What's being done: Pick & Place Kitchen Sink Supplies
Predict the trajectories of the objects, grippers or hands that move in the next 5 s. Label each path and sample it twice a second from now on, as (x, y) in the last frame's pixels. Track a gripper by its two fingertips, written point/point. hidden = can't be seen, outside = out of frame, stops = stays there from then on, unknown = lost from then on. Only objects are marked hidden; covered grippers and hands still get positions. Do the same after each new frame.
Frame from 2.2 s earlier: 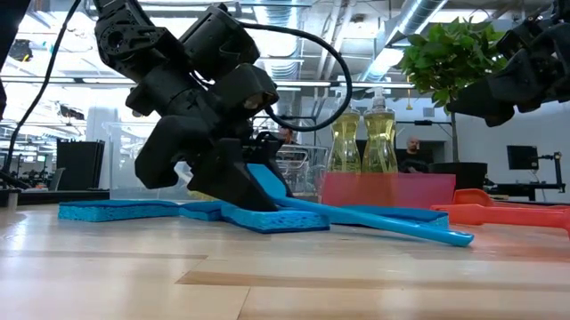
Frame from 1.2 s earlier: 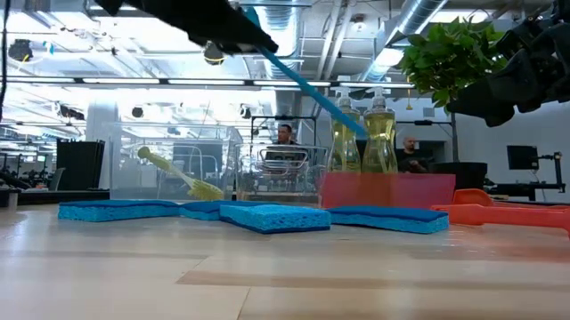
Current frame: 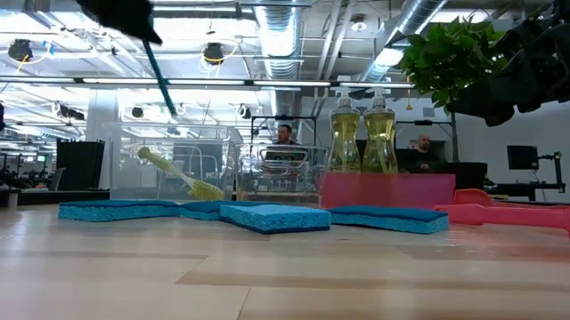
blue dish brush: (157, 67) (168, 110) (167, 181) (164, 187) (160, 193) stops
red dish brush: (518, 205) (518, 205) (518, 205) (518, 205) (518, 205) (518, 205) (518, 205) (518, 205) (518, 205) (515, 205) (499, 199)
left gripper: (160, 44)/(154, 42) (182, 88)/(175, 85) (189, 104)/(183, 100) (210, 108)/(208, 102) (231, 112)/(234, 104) (227, 116)/(230, 105) (229, 113)/(232, 100) (230, 111)/(233, 97) (232, 108)/(234, 93) (233, 107)/(235, 91) (236, 102)/(238, 86)
right gripper: (446, 108)/(456, 95) (446, 108)/(456, 95) (446, 108)/(456, 95) (450, 118)/(458, 102) (454, 127)/(460, 109) (467, 161)/(469, 147) (484, 190)/(486, 177) (501, 203)/(502, 192) (517, 212)/(514, 202) (515, 211)/(512, 205) (489, 205)/(487, 197)

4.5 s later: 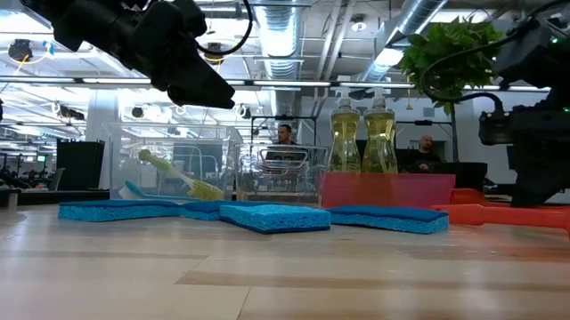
red dish brush: (516, 205) (500, 199) (434, 119) (379, 71) (353, 61) (336, 60) (332, 65) (329, 69) (315, 59) (274, 33) (227, 36)
left gripper: (232, 108)/(235, 92) (236, 103)/(238, 87) (251, 78)/(253, 58) (282, 65)/(285, 40) (320, 59)/(325, 32) (336, 47)/(343, 26) (338, 40)/(342, 30) (339, 39)/(341, 32) (328, 28)/(330, 22) (285, 6)/(287, 2) (235, 15)/(238, 11)
right gripper: (517, 212)/(514, 205) (491, 206)/(489, 198) (410, 118)/(409, 110) (364, 65)/(363, 58) (340, 53)/(339, 46) (324, 54)/(324, 47) (319, 57)/(320, 48) (320, 69)/(320, 58) (322, 90)/(323, 78) (325, 107)/(325, 95) (326, 109)/(326, 98)

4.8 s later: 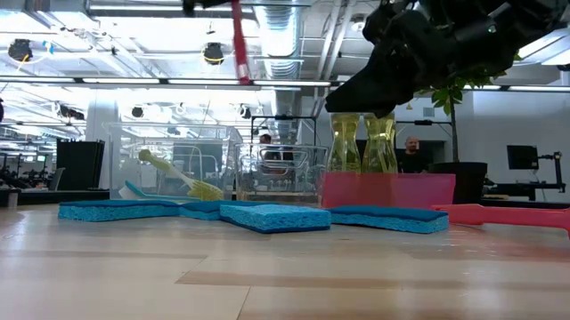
red dish brush: (237, 20) (208, 68) (189, 111) (182, 144) (173, 173) stops
red dish brush: (531, 218) (531, 218) (531, 218) (531, 218) (531, 218) (530, 218) (528, 219) (525, 219) (510, 218) stops
left gripper: (242, 0)/(244, 0) (220, 44)/(225, 34) (204, 79)/(211, 62) (200, 96)/(206, 77) (207, 104)/(209, 77) (231, 91)/(223, 84) (240, 92)/(237, 82) (249, 93)/(250, 79) (253, 93)/(255, 78) stops
right gripper: (326, 109)/(326, 98) (325, 109)/(326, 98) (326, 111)/(327, 99) (327, 113)/(328, 102) (337, 125)/(340, 110) (383, 166)/(388, 136) (440, 184)/(425, 156) (496, 203)/(462, 177) (503, 211)/(473, 192) (491, 214)/(475, 194) (492, 218)/(488, 214)

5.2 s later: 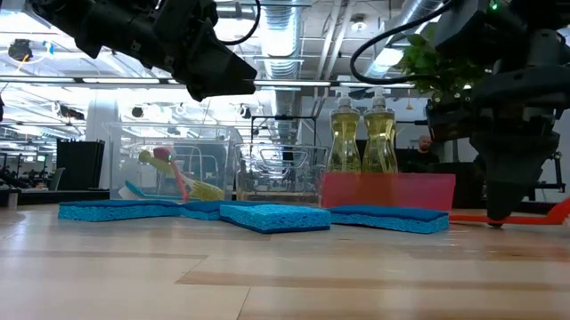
red dish brush: (509, 218) (515, 218) (498, 204) (456, 190) (440, 205) (442, 209) (442, 209) (442, 209) (440, 208) (420, 183) (379, 122)
left gripper: (255, 89)/(256, 73) (255, 88)/(257, 71) (257, 86)/(258, 68) (258, 85)/(258, 65) (258, 83)/(257, 62) (258, 83)/(257, 60) (258, 83)/(257, 60) (258, 83)/(257, 60) (258, 83)/(257, 60) (259, 80)/(257, 57) (260, 73)/(257, 46)
right gripper: (495, 220)/(495, 227) (501, 223)/(503, 225) (486, 207)/(489, 203) (444, 161)/(445, 154) (424, 150)/(417, 140) (442, 186)/(428, 174) (462, 213)/(443, 201) (455, 221)/(449, 213) (452, 223)/(450, 217) (429, 197)/(428, 190) (384, 137)/(383, 129)

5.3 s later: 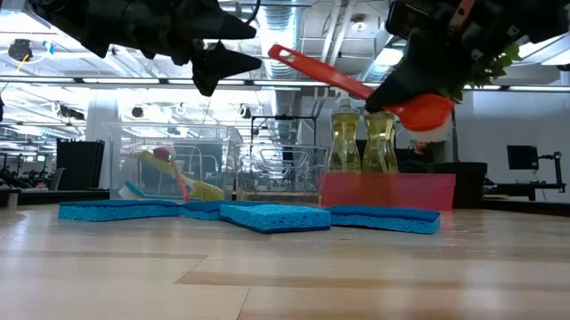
red dish brush: (365, 92) (355, 70) (350, 64) (345, 59) (344, 59) (343, 59) (344, 58) (344, 59) (334, 63) (289, 34) (228, 44)
left gripper: (262, 64)/(256, 33) (267, 44)/(260, 11) (286, 43)/(280, 9) (301, 42)/(297, 8) (302, 37)/(302, 13) (298, 30)/(303, 19) (298, 30)/(303, 19) (299, 32)/(304, 21) (291, 33)/(296, 25) (252, 11)/(256, 7) (206, 19)/(210, 15)
right gripper: (369, 112)/(367, 105) (356, 91)/(354, 84) (352, 84)/(351, 77) (348, 79)/(347, 71) (347, 79)/(346, 71) (348, 78)/(345, 72) (349, 70)/(344, 76) (348, 57)/(342, 74) (341, 25)/(336, 52) (358, 14)/(349, 38) (365, 15)/(357, 36)

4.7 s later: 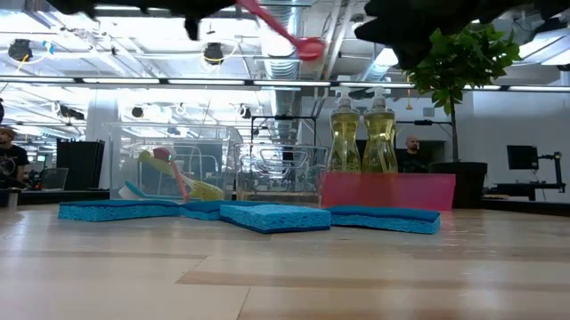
red dish brush: (272, 23) (199, 59) (175, 169) (173, 170) stops
blue sponge: (382, 220) (382, 220) (382, 220) (383, 211) (384, 203) (387, 195) stops
left gripper: (237, 3)/(240, 0) (185, 29)/(190, 25) (191, 56)/(194, 14) (206, 53)/(209, 25) (222, 49)/(225, 35) (229, 38)/(231, 29) (230, 36)/(232, 27) stops
right gripper: (364, 9)/(354, 33) (366, 19)/(358, 38) (366, 19)/(358, 38) (388, 96)/(383, 101) (410, 173)/(407, 163) (422, 204)/(419, 188) (422, 204)/(419, 188) (385, 151)/(385, 145) (376, 124)/(372, 110) (377, 141)/(378, 128) (373, 166)/(381, 164)

